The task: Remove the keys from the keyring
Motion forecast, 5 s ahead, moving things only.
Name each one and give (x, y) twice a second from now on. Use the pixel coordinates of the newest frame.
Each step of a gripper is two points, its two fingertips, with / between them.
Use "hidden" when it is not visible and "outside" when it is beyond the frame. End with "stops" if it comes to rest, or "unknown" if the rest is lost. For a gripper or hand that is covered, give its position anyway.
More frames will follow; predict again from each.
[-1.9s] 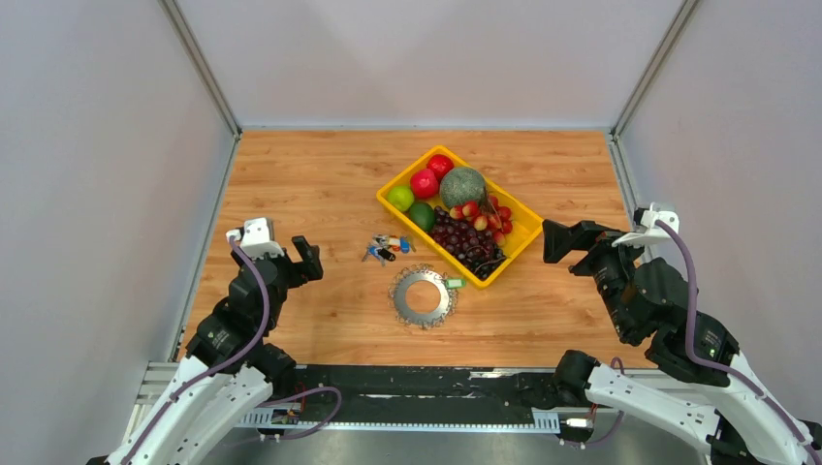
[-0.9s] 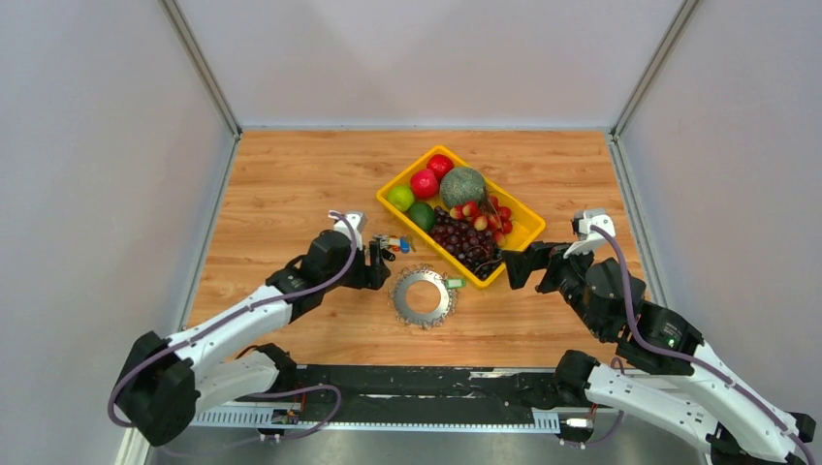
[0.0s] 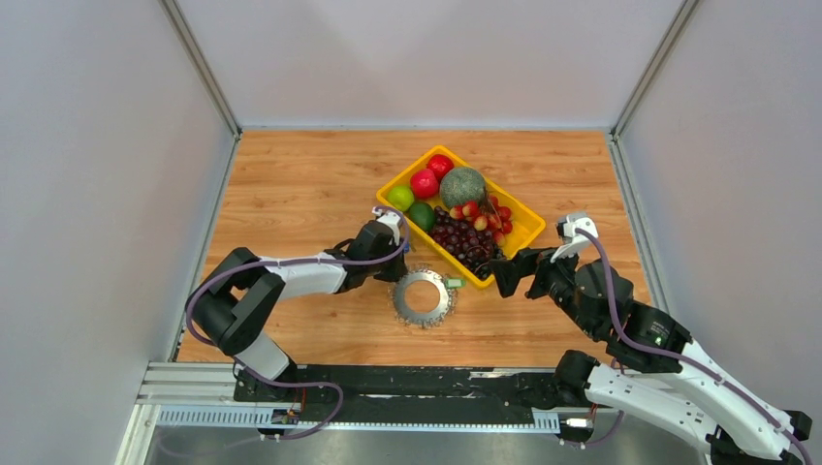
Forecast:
large metal keyring disc with small rings: (423, 297) (429, 284) (411, 289) (403, 292) (397, 289) (403, 285) (419, 278) (426, 285) (431, 291) (436, 294) (441, 298)
key with green tag: (455, 283) (448, 269) hidden hidden hidden hidden hidden (407, 274) (398, 282) (403, 288) (409, 293)
robot's left gripper: (400, 270)/(406, 271) (405, 261)/(405, 261) (394, 264)/(394, 264) (391, 273)/(391, 273) (390, 275)/(390, 275) (361, 252)/(386, 268) (349, 259)/(373, 280) (365, 264)/(383, 297) (374, 271)/(392, 298) (386, 274)/(402, 301) (405, 274)/(414, 298)
robot's right gripper: (490, 262)/(528, 251) (476, 270)/(513, 258) (449, 288)/(478, 272) (416, 303)/(432, 279) (394, 307)/(404, 288) (410, 286)/(411, 285) (438, 283)/(438, 282) (447, 285)/(447, 284) (440, 276)/(441, 276) (450, 278)/(450, 277) (445, 284)/(446, 284)

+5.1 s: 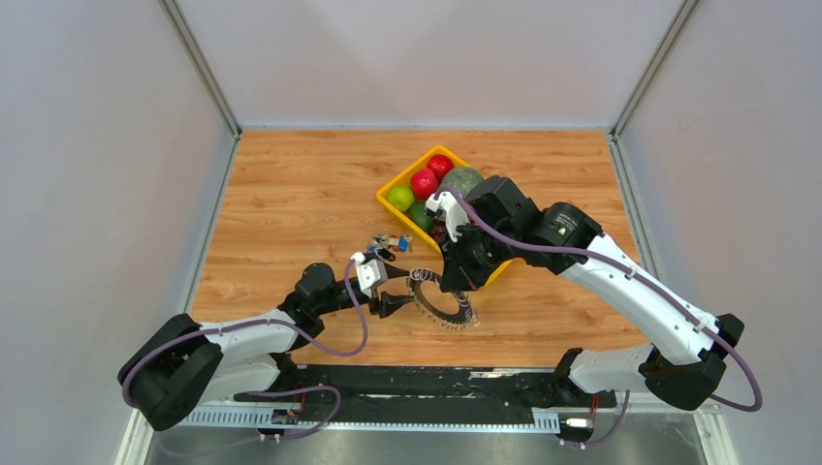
large metal keyring disc with small rings: (442, 298) (443, 303) (443, 302) (442, 300) (439, 299) (425, 296) (378, 281) (382, 301) (372, 295) stops
key with green tag: (410, 294) (404, 297) (407, 295) (407, 294) (403, 288) (394, 271) hidden hidden hidden hidden (380, 281)
robot's left gripper: (409, 274)/(416, 297) (418, 279)/(422, 302) (418, 285)/(420, 299) (415, 285)/(418, 297) (415, 289)/(415, 289) (404, 272)/(404, 272) (386, 272)/(386, 272) (381, 283)/(381, 283) stops
robot's right gripper: (444, 285)/(445, 285) (445, 289)/(445, 288) (446, 288)/(446, 288) (446, 286)/(446, 286) (448, 286)/(448, 285) (455, 300)/(461, 292) (444, 298)/(456, 281) (432, 287)/(442, 266) (414, 289)/(419, 275) (403, 294)/(406, 281) (392, 295)/(394, 285)

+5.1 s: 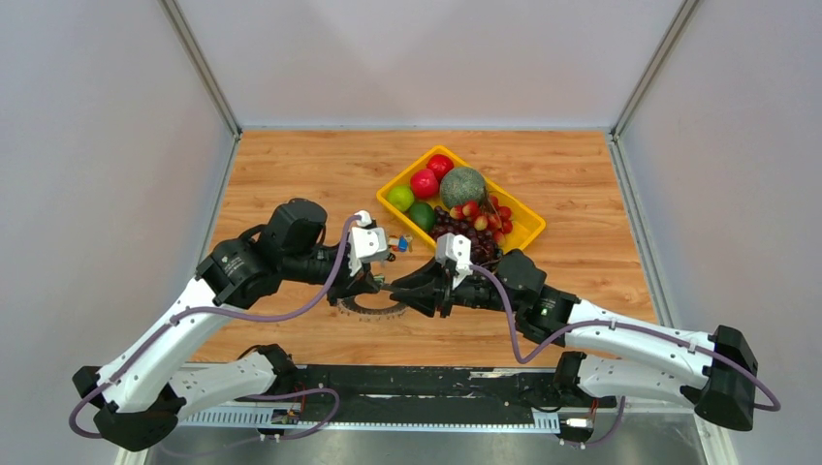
large metal keyring disc with small rings: (372, 302) (392, 312) (387, 308) (383, 313) (383, 310) (381, 310) (382, 313) (380, 316) stops
key with green tag: (380, 281) (378, 284) (374, 288) (372, 290) (372, 289) (372, 288) (372, 290) (371, 292) stops
robot's right gripper: (390, 294)/(392, 283) (387, 289)/(391, 272) (380, 292)/(381, 284) (382, 296)/(382, 295) (385, 298)/(385, 298) (388, 306)/(389, 293) (390, 291)/(394, 273) (383, 292)/(387, 274) (381, 288)/(382, 286) (391, 280)/(392, 278) (395, 292)/(399, 275)

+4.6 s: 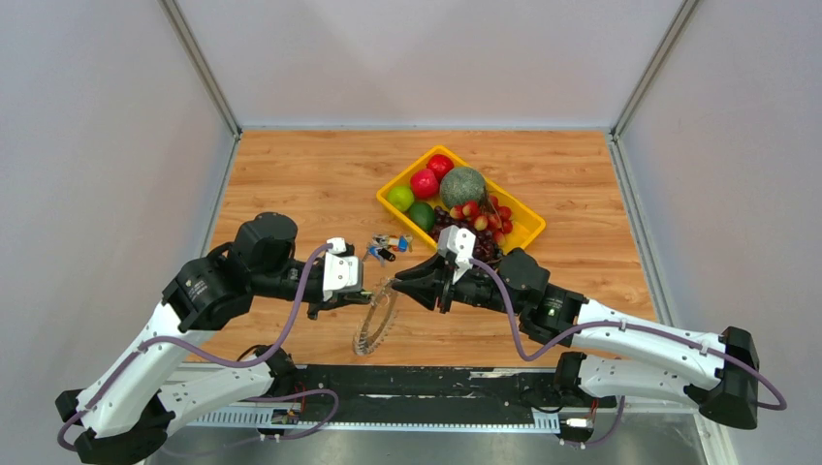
large metal keyring disc with small rings: (376, 317) (378, 319) (377, 321) (380, 321) (360, 322) (372, 312) (383, 305) (386, 314) stops
robot's left gripper: (370, 301)/(370, 301) (369, 302)/(369, 302) (369, 302)/(369, 302) (369, 304)/(369, 304) (363, 295)/(363, 295) (364, 287)/(364, 287) (370, 284)/(370, 284) (380, 296)/(380, 296) stops
robot's right gripper: (393, 283)/(396, 275) (395, 297)/(398, 280) (389, 305)/(390, 291) (382, 279)/(385, 268) (381, 289)/(384, 280) (384, 303)/(386, 293) (387, 302)/(389, 289) (388, 292)/(391, 278) (382, 301)/(384, 285) (384, 304)/(385, 287) (379, 311)/(380, 289)

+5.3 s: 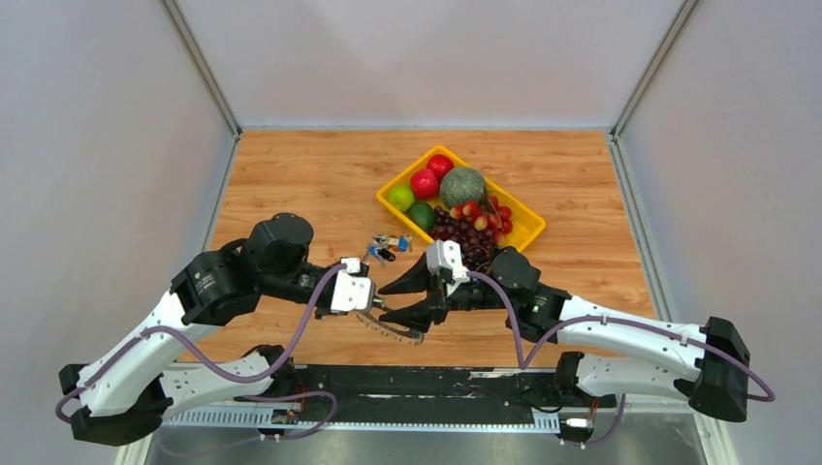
robot's right gripper: (379, 315)/(378, 291) (378, 308)/(378, 298) (380, 308)/(387, 288) (406, 296)/(415, 263) (391, 303)/(394, 282) (380, 309)/(382, 294) (375, 305)/(376, 302) (376, 300)/(376, 300) (380, 302)/(380, 302) (392, 298)/(396, 289) (385, 310)/(388, 297)

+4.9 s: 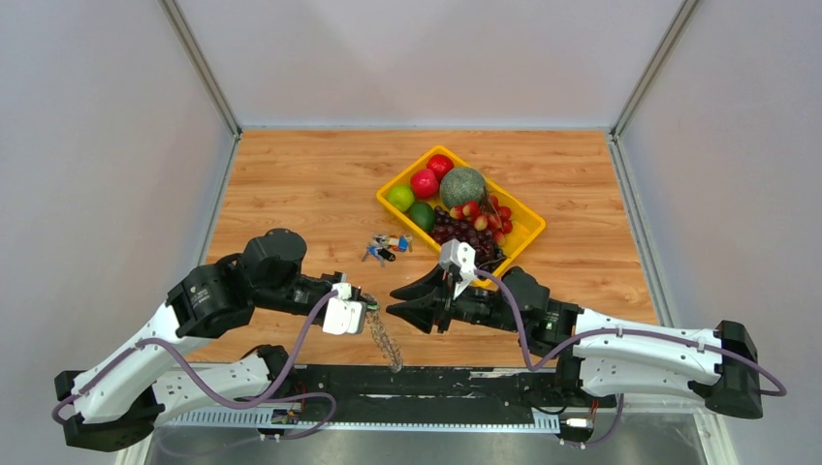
large metal keyring disc with small rings: (381, 333) (385, 330) (380, 332) (376, 336) (380, 337) (372, 339) (396, 311) (397, 317) (399, 316) (397, 313) (390, 319)
robot's right gripper: (387, 307)/(390, 294) (376, 317)/(379, 303) (370, 317)/(372, 304) (374, 315)/(374, 315) (371, 321)/(373, 309) (371, 309)/(371, 309) (389, 288)/(389, 288) (391, 289)/(391, 289) (391, 287)/(391, 287) (391, 288)/(391, 288) (401, 282)/(401, 282)

